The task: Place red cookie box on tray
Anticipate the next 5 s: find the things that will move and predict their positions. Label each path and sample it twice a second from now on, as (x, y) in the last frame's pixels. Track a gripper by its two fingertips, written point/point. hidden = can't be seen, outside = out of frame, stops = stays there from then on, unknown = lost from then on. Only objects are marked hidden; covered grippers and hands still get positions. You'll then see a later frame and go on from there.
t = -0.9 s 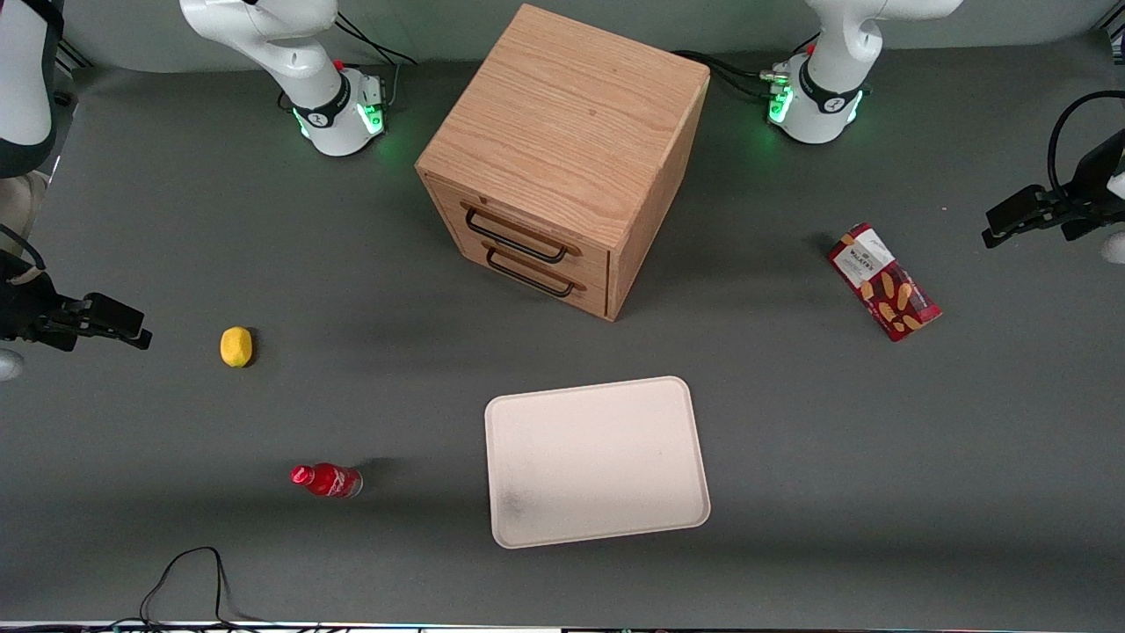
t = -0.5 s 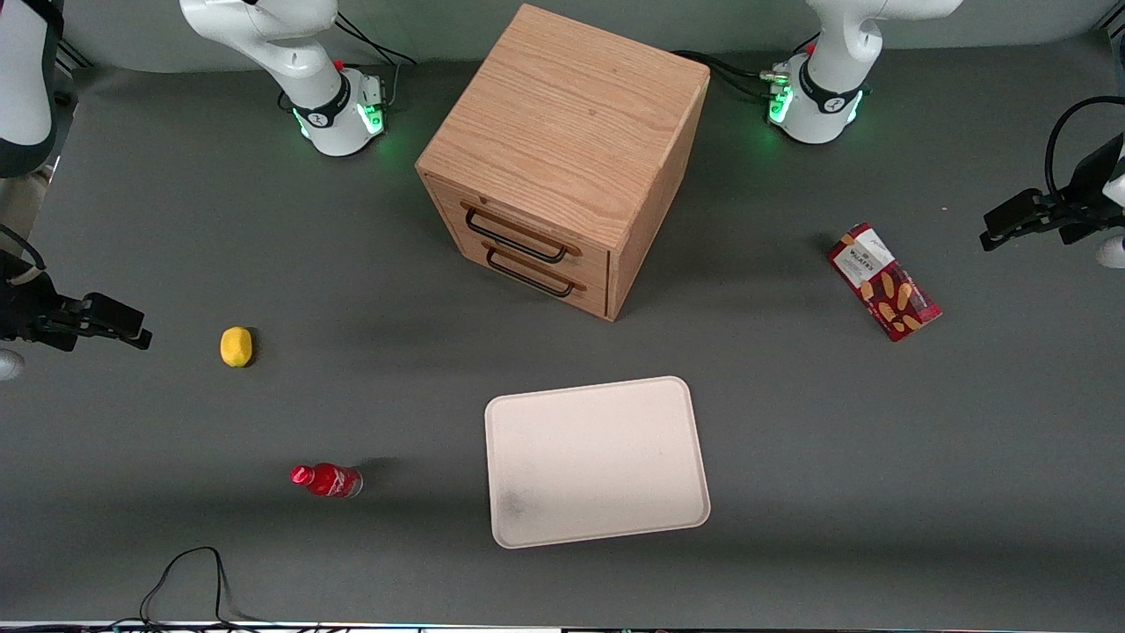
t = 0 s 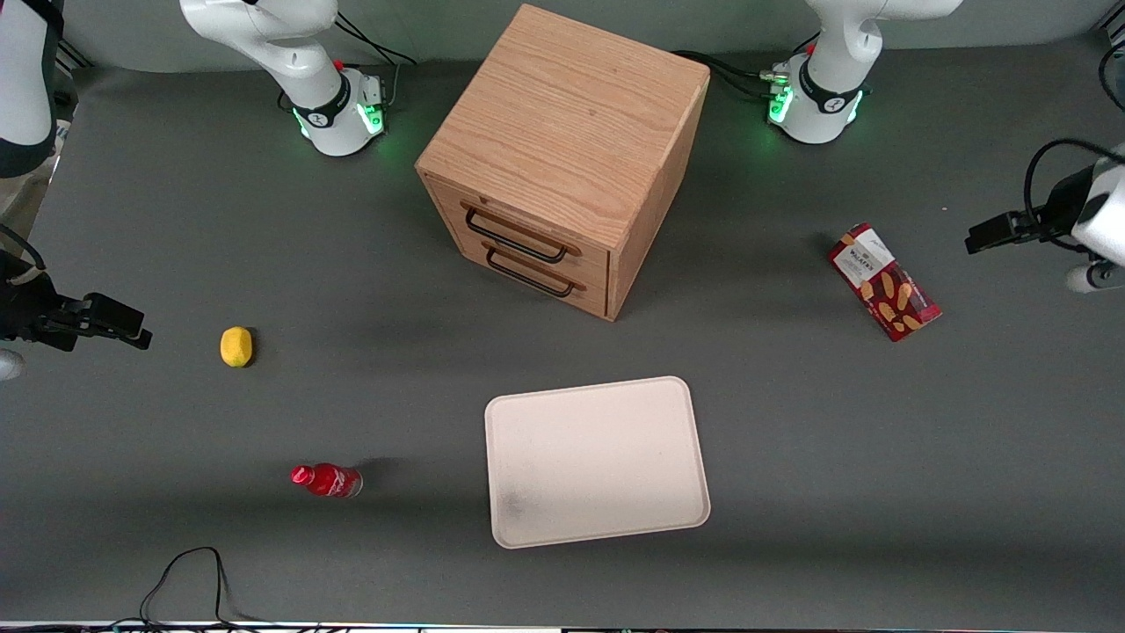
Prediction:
red cookie box: (884, 281) (884, 281) (884, 281) (884, 282) (883, 285) (900, 319) (810, 385) (704, 434) (682, 441) stops
gripper: (970, 247)/(1037, 235) (922, 290)/(963, 258) (878, 295)/(910, 266) (874, 292)/(894, 275) (882, 285)/(885, 283) (905, 321)/(908, 318) (827, 386)/(831, 384) (692, 442)/(697, 442) (676, 438)/(680, 439) (670, 456)/(695, 455) (690, 463)/(746, 455)

